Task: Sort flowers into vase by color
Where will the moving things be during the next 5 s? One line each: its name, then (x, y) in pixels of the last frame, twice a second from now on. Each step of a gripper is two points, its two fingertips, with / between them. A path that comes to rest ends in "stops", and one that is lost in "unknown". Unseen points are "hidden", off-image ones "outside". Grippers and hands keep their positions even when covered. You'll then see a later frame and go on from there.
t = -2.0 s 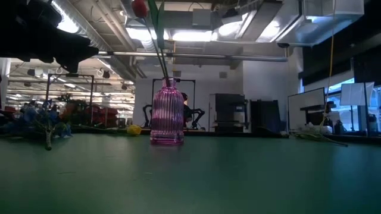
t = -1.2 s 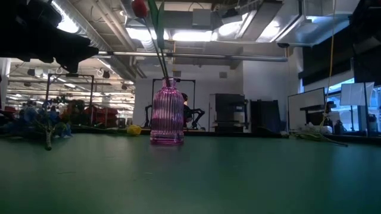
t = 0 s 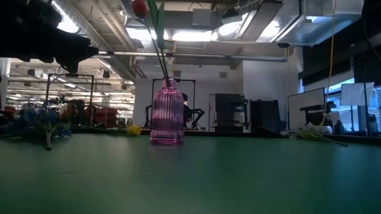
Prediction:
speckled white lily bouquet: hidden hidden hidden hidden hidden hidden hidden hidden hidden (286, 133) (280, 123)
robot's right gripper: outside outside outside outside (272, 83)/(282, 83) (294, 122)/(307, 121) (311, 137)/(318, 138) (285, 130)/(286, 131) (318, 140)/(316, 140) (306, 121)/(298, 123) (297, 144)/(293, 142)

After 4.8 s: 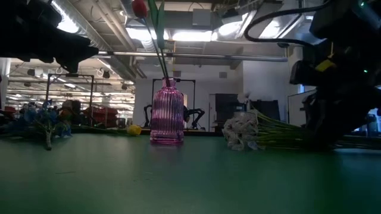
speckled white lily bouquet: (286, 133) (271, 108) hidden hidden hidden hidden hidden hidden hidden hidden hidden
robot's right gripper: (305, 149)/(298, 145) (289, 115)/(288, 115) outside outside outside outside outside outside outside outside outside

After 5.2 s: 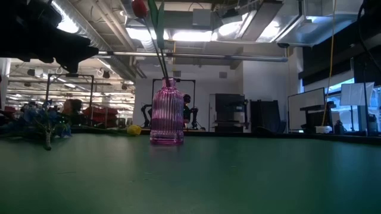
white flower sprig: hidden hidden hidden hidden hidden hidden (268, 138) (231, 110) (226, 110) stops
robot's right gripper: outside outside outside outside outside outside outside outside outside (341, 29)/(340, 30) outside/(349, 95)

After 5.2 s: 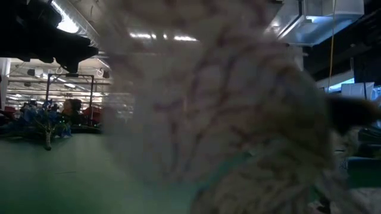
white flower sprig: (226, 110) (226, 110) (226, 110) (226, 110) (226, 110) (226, 110) (226, 110) (220, 109) (204, 109) (196, 127) (212, 169)

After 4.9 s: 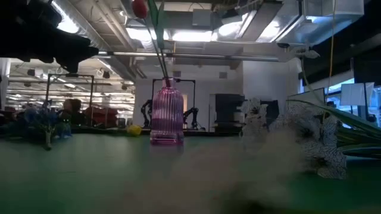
white flower sprig: (220, 181) (179, 122) hidden hidden hidden hidden hidden (214, 36) (221, 23) hidden hidden
teal glass vase: hidden hidden hidden hidden hidden hidden (265, 25) (254, 71) (255, 75) (264, 46) (265, 28)
yellow tulip: hidden hidden hidden hidden hidden hidden hidden (208, 40) (216, 25) hidden hidden
robot's left gripper: (97, 50)/(89, 43) (97, 50)/(89, 43) (97, 50)/(89, 43) (97, 50)/(89, 43) (97, 50)/(89, 43) (97, 50)/(89, 43) (97, 50)/(89, 43) (97, 50)/(89, 43) (97, 50)/(89, 43) (97, 50)/(89, 43) outside
robot's right gripper: outside outside outside outside outside outside (260, 17)/(252, 34) (248, 76)/(244, 83) (246, 83)/(243, 91) (266, 27)/(255, 46) (269, 24)/(256, 44)

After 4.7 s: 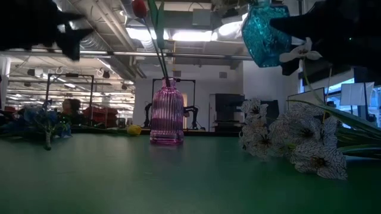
white flower sprig: hidden hidden hidden hidden (219, 18) (211, 28) (194, 46) (214, 53) (224, 53) (216, 55) (215, 56)
teal glass vase: (267, 32) (264, 25) (263, 21) (259, 14) (244, 37) (227, 67) (212, 87) (205, 106) (204, 115) stops
yellow tulip: hidden hidden hidden hidden (217, 18) (207, 28) (190, 47) (213, 52) (222, 49) (211, 49) (210, 51)
robot's left gripper: (95, 24)/(85, 13) outside outside outside (179, 22)/(179, 16) (182, 72)/(183, 68) (193, 94)/(194, 90) (191, 104)/(191, 101) (190, 105)/(190, 101) (186, 107)/(186, 103) (181, 102)/(181, 99)
robot's right gripper: (269, 23)/(256, 43) (268, 23)/(256, 42) (262, 4)/(253, 25) outside/(254, 13) (239, 29)/(242, 42) (218, 65)/(223, 74) (202, 87)/(208, 93) (195, 102)/(201, 107) (185, 108)/(192, 112) (187, 111)/(194, 117) (200, 109)/(205, 113)

